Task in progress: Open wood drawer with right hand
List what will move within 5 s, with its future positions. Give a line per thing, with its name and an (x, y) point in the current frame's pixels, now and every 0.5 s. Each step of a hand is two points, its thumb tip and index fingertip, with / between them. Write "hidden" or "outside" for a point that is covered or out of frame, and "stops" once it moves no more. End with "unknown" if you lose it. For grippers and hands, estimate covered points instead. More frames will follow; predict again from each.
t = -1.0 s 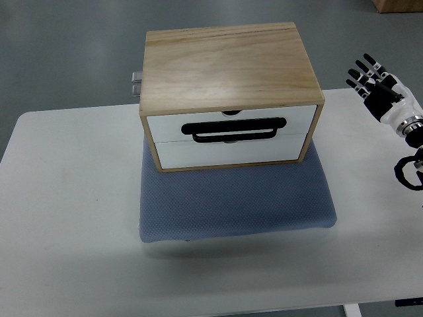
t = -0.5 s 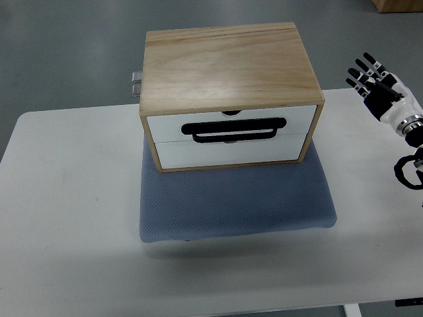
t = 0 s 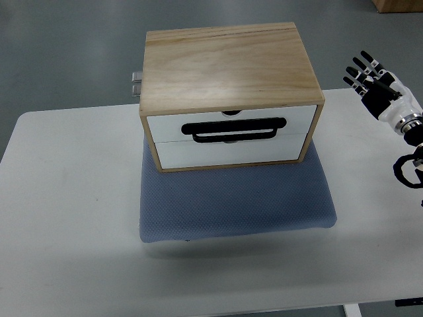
white-fronted wooden drawer with black handle: (232, 124) (232, 124) (232, 124) (232, 124) (232, 124) (232, 124) (232, 124) (232, 124) (232, 124) (234, 131) (235, 139)
black and white robot hand: (375, 81)/(362, 53) (374, 81)/(361, 52) (382, 73)/(367, 44) (384, 46)/(365, 20) (333, 5)/(337, 0) (294, 47)/(262, 0) (268, 134)/(217, 91) (256, 162)/(211, 125) (255, 165)/(215, 128) (263, 178)/(221, 139) (273, 192)/(224, 155)

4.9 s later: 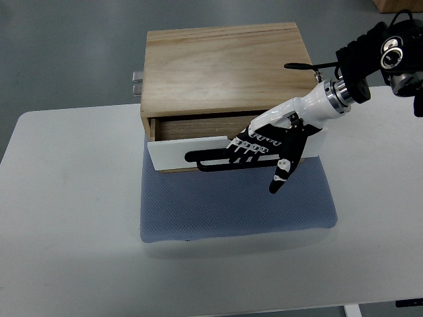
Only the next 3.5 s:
black and white robot hand: (272, 192)/(225, 155) (274, 192)/(220, 155) (274, 131)/(224, 85) outside outside outside outside (393, 46)/(382, 11)

